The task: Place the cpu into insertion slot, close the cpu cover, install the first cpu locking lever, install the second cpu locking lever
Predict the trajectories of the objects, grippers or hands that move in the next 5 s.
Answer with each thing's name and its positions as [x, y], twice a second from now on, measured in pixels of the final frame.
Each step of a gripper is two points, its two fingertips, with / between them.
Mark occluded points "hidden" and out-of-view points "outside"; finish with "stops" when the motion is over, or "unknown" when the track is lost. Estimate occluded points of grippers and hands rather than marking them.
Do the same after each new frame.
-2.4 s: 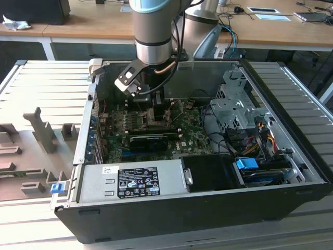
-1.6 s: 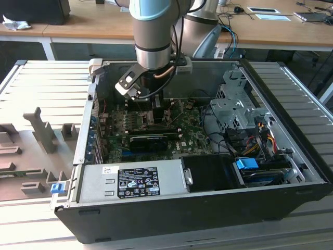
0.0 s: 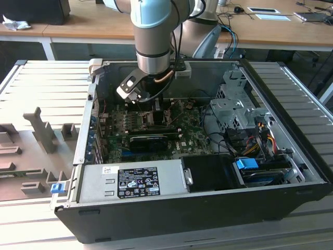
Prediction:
gripper: [160, 126]/[159, 115] [160, 126]/[159, 116] [160, 126]/[159, 116] [160, 127]/[159, 114] [160, 126]/[159, 114] [160, 125]/[159, 113] [160, 122]/[159, 110] [160, 117]/[159, 115] [160, 115]/[160, 115] stops

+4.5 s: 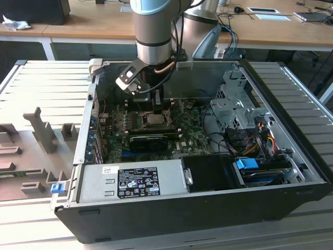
gripper: [160, 115]/[160, 114] [160, 114]/[160, 114] [162, 115]/[162, 115] [162, 115]/[162, 115] [162, 113]/[162, 113] [163, 113]/[163, 112] [164, 113]/[164, 112] [165, 112]/[165, 112] [165, 109]/[165, 109] [166, 107]/[166, 106] [168, 106]/[168, 106]

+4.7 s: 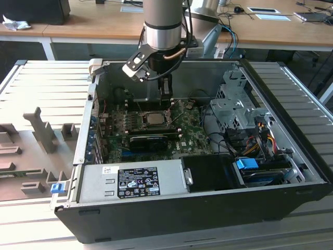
gripper: [166, 106]/[166, 106] [168, 105]/[168, 105] [174, 104]/[174, 104] [179, 104]/[179, 104] [184, 104]/[184, 104] [188, 104]/[188, 104] [190, 105]/[190, 105] [190, 108]/[190, 108] [189, 109]/[189, 109] [188, 109]/[188, 109] [186, 109]/[186, 109]

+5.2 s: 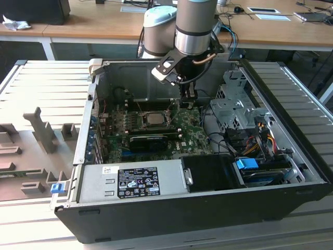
metal CPU cover frame: [173, 110] [173, 110] [171, 110] [170, 109] [169, 109] [166, 110] [157, 117] stops
gripper: [186, 109]/[185, 109] [184, 109]/[184, 109] [182, 109]/[182, 109] [180, 109]/[180, 109] [178, 109]/[178, 109] [177, 109]/[177, 109] [175, 109]/[175, 109] [171, 110]/[171, 110] [167, 113]/[166, 113] [163, 114]/[163, 114] [161, 114]/[161, 114]

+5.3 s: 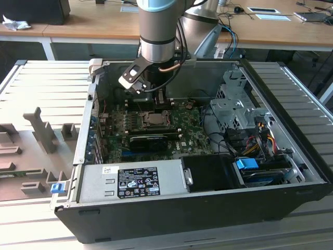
gripper: [160, 114]/[160, 114] [160, 113]/[160, 113] [160, 108]/[160, 108] [160, 104]/[160, 104] stops

